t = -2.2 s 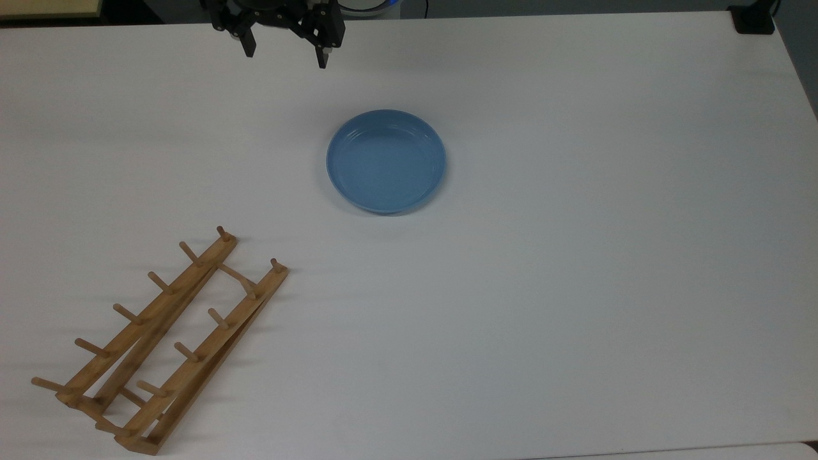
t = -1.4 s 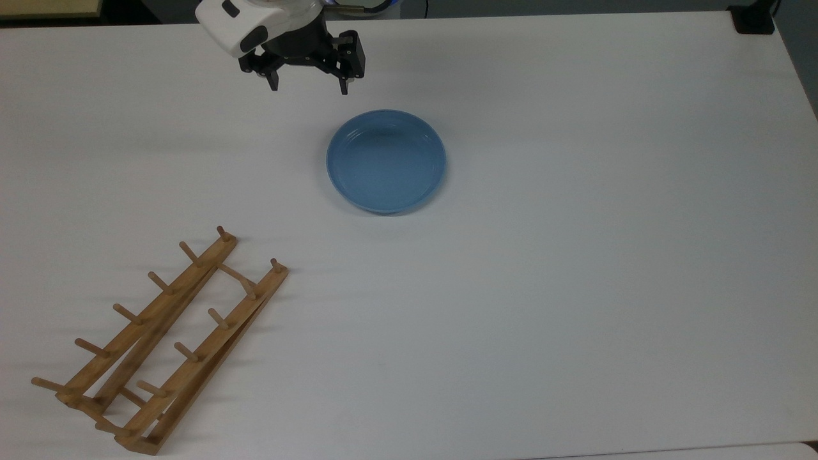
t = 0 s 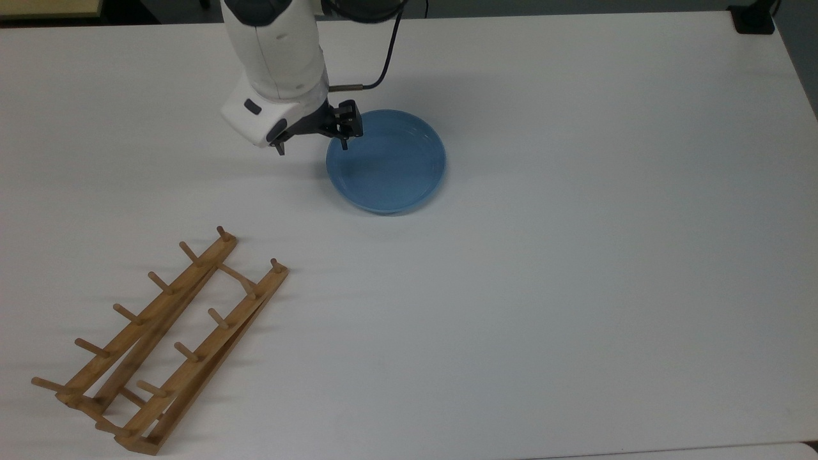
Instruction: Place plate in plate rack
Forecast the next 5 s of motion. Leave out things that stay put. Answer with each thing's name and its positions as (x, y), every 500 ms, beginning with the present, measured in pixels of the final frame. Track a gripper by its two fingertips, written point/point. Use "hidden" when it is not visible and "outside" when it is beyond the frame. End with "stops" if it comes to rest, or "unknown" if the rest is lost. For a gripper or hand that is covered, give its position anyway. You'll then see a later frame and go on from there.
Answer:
blue plate: (386, 161) (386, 161) (386, 161) (386, 161) (386, 161) (386, 161) (386, 161) (386, 161) (387, 161) (388, 168) (390, 183)
gripper: (285, 149)/(343, 144) (289, 153)/(345, 146) (290, 153)/(346, 146) (289, 154)/(345, 146) (289, 154)/(345, 146) (289, 154)/(345, 147) (290, 154)/(344, 147) (298, 168)/(346, 162) (322, 186)/(358, 179) (339, 186)/(350, 183) (333, 191)/(339, 189)

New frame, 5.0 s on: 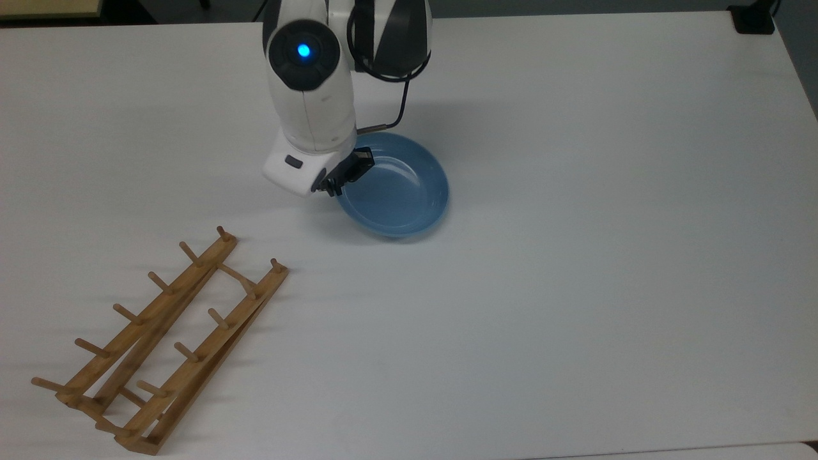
blue plate: (390, 184) (361, 200) (279, 254) (192, 286) (143, 303) (125, 310) (131, 315) (138, 316) (145, 315) (168, 309) (200, 298)
gripper: (332, 191)/(337, 190) (295, 200)/(298, 199) (209, 246)/(213, 246) (98, 250)/(103, 251) (53, 267)/(58, 268) (37, 270)/(42, 271) (49, 279)/(54, 280) (56, 280)/(62, 281) (48, 274)/(99, 282) (116, 274)/(188, 290) (183, 218)/(249, 233)

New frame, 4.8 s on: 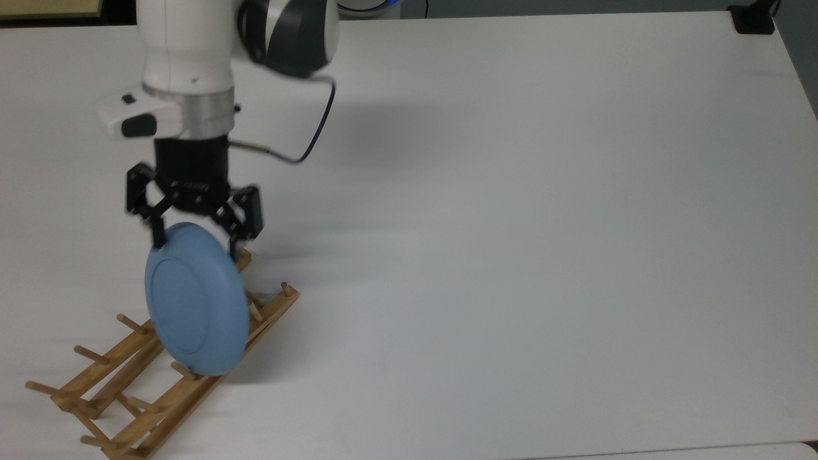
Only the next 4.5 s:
blue plate: (197, 299) (204, 298) (204, 298) (204, 298) (201, 299) (187, 297) (172, 303) (161, 318) (157, 325) (157, 325)
gripper: (165, 243)/(233, 259) (193, 209)/(259, 223) (209, 195)/(272, 208) (238, 193)/(300, 204) (245, 246)/(305, 262) (189, 259)/(251, 279) (148, 276)/(209, 298) (115, 281)/(175, 306) (108, 279)/(166, 305) (186, 237)/(245, 262)

